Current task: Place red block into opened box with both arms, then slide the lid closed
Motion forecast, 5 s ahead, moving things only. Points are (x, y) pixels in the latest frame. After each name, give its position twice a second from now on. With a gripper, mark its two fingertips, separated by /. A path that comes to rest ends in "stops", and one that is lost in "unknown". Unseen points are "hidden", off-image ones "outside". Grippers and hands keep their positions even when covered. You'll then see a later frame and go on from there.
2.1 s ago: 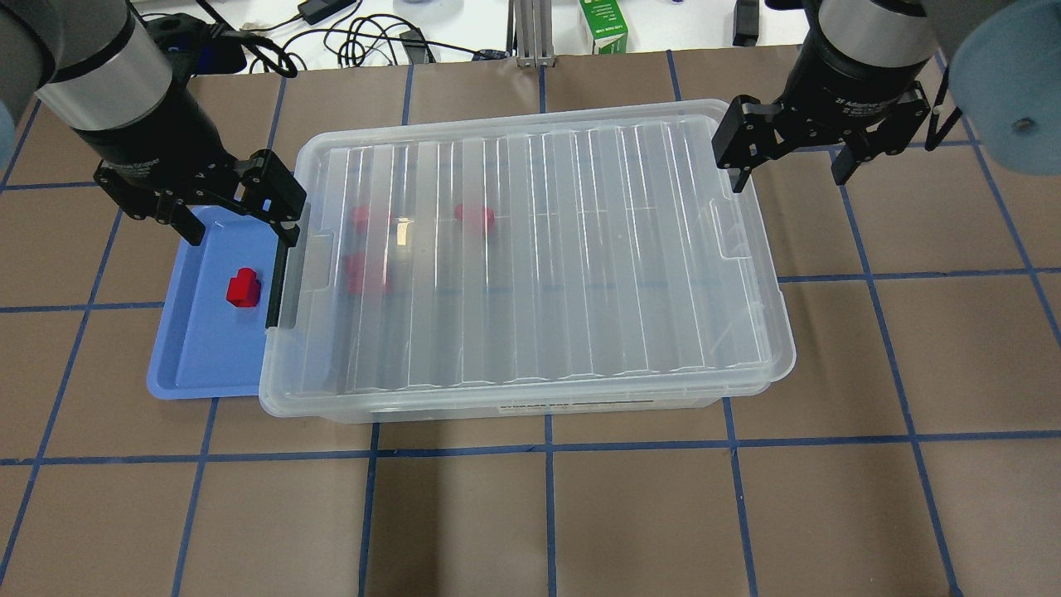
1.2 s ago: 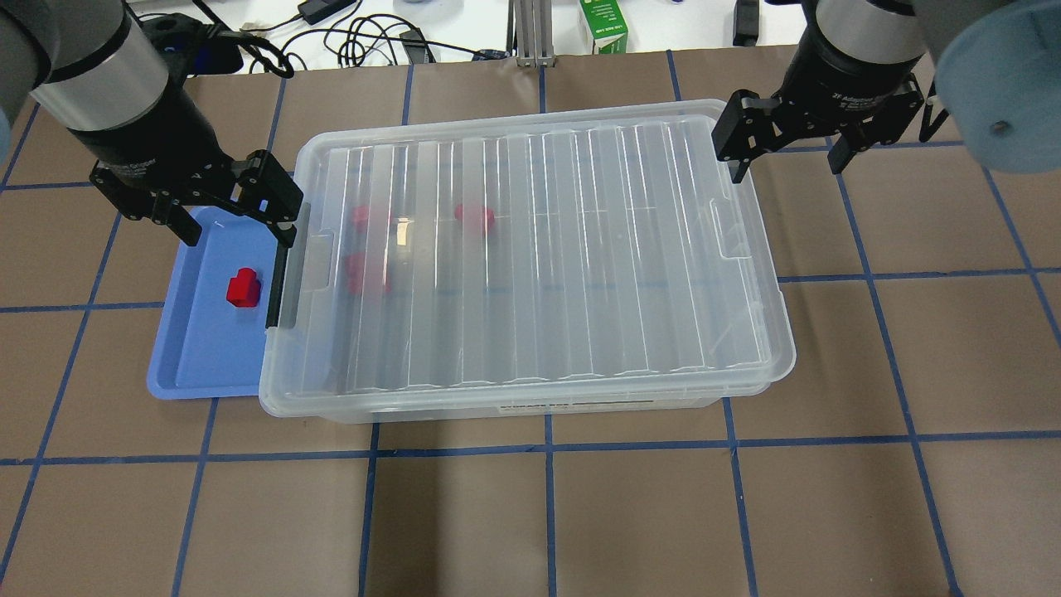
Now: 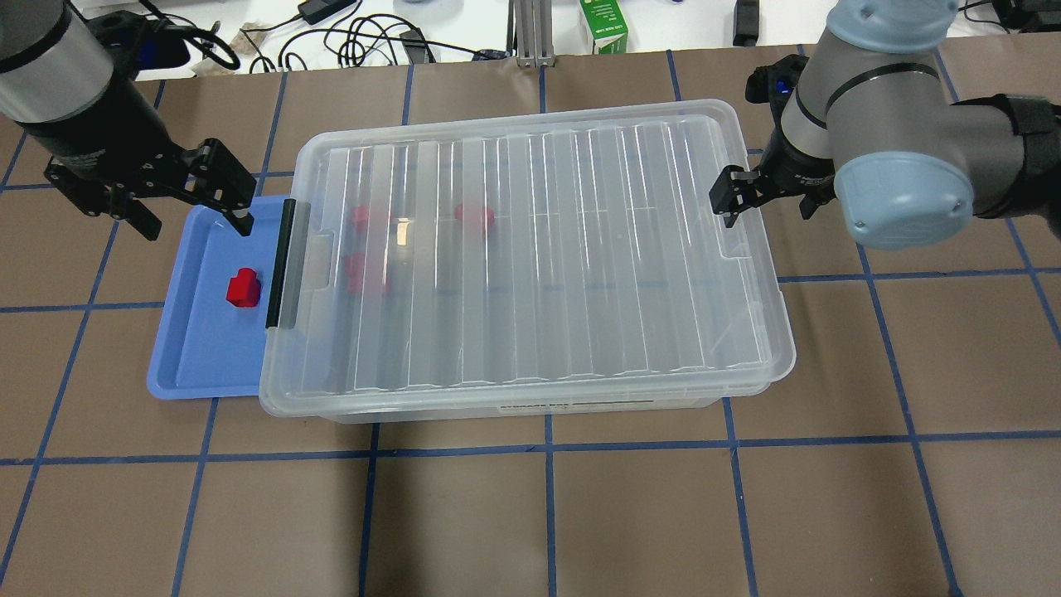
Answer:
clear plastic lid: (524, 254) (552, 253) (581, 252) (610, 249) (642, 248) (676, 246) (692, 247) (702, 247) stops
red block: (244, 289) (244, 289) (244, 289) (244, 289) (244, 289) (244, 289) (244, 289) (240, 282) (230, 264) (217, 233) (261, 187)
robot's left gripper: (161, 234)/(247, 229) (99, 231)/(179, 225) (96, 226)/(163, 229) (127, 234)/(186, 237) (179, 249)/(233, 250) (206, 268)/(256, 269) (215, 280)/(264, 280) (233, 288)/(261, 288) (231, 271)/(250, 271) (209, 211)/(230, 212) (259, 174)/(283, 175)
robot's right gripper: (730, 220)/(801, 213) (753, 215)/(824, 209) (799, 211)/(869, 204) (834, 207)/(905, 200) (860, 206)/(933, 200) (897, 206)/(970, 199) (915, 206)/(989, 200) (928, 210)/(1002, 205) (932, 211)/(1008, 207) (939, 205)/(1016, 200) (971, 180)/(1057, 175)

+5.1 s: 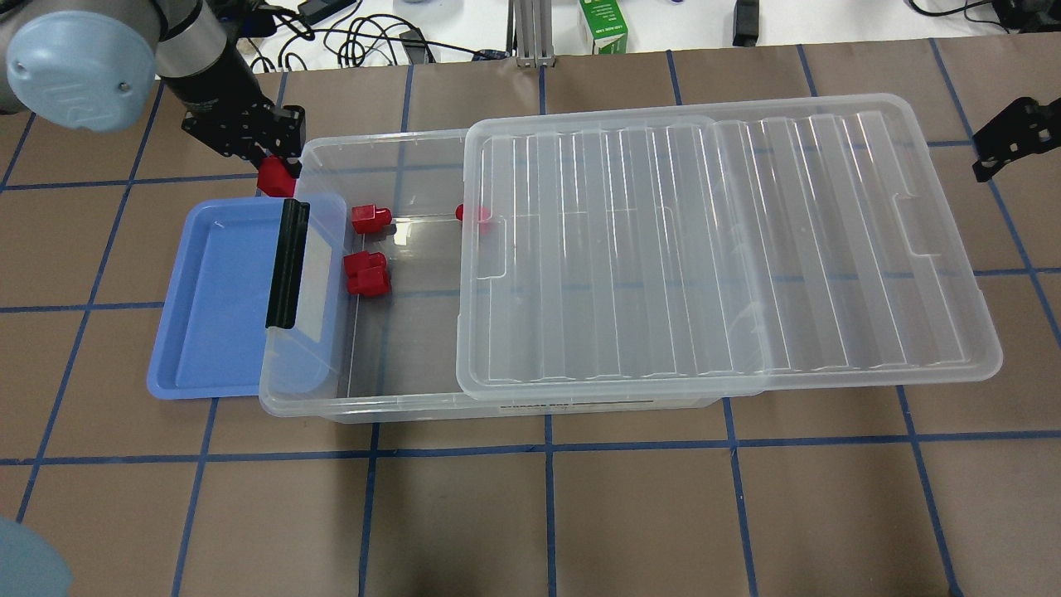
red block: (277, 176) (341, 198) (359, 221) (374, 248) (391, 269) (401, 283) (405, 290) stops
robot's left gripper: (274, 173)/(298, 173) (337, 197)/(362, 196) (361, 232)/(384, 230) (373, 255)/(395, 253) (386, 269)/(407, 267) (396, 282)/(416, 280) (397, 290)/(419, 287) (377, 278)/(427, 273) (357, 252)/(416, 247) (311, 213)/(379, 209) (242, 194)/(317, 194)
robot's right gripper: (983, 173)/outside (970, 154)/outside (796, 156)/(891, 156) (751, 157)/(842, 157) (749, 157)/(841, 156) (750, 158)/(841, 157) (750, 158)/(841, 157) (748, 157)/(839, 156) (754, 157)/(845, 155) (809, 146)/(902, 142) (944, 145)/(1037, 131)

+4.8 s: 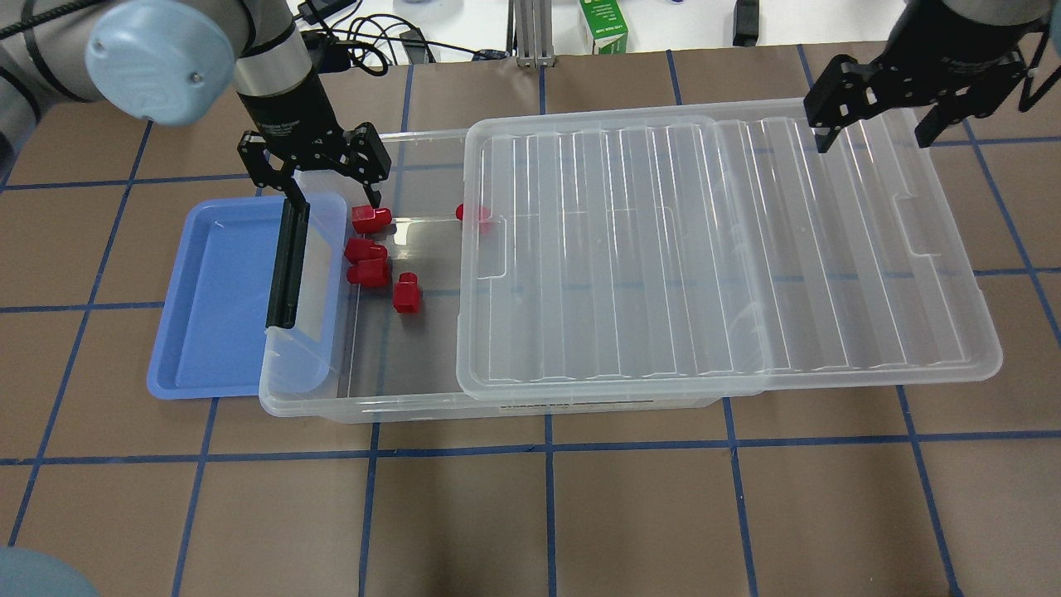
clear plastic lid: (709, 249) (709, 249) (709, 249) (697, 247) (686, 246) (650, 248) (597, 251) (545, 255) (535, 255) stops
robot's left gripper: (265, 194)/(339, 192) (224, 201)/(303, 200) (221, 206)/(304, 201) (215, 209)/(299, 205) (210, 214)/(294, 212) stops
robot's right gripper: (888, 142)/(981, 133) outside (1037, 237)/outside (988, 259)/(1058, 250) (942, 247)/(1012, 240) (888, 238)/(958, 232) (817, 234)/(887, 229) (781, 238)/(849, 229) (785, 228)/(854, 217) (832, 162)/(915, 150) (852, 152)/(949, 142)

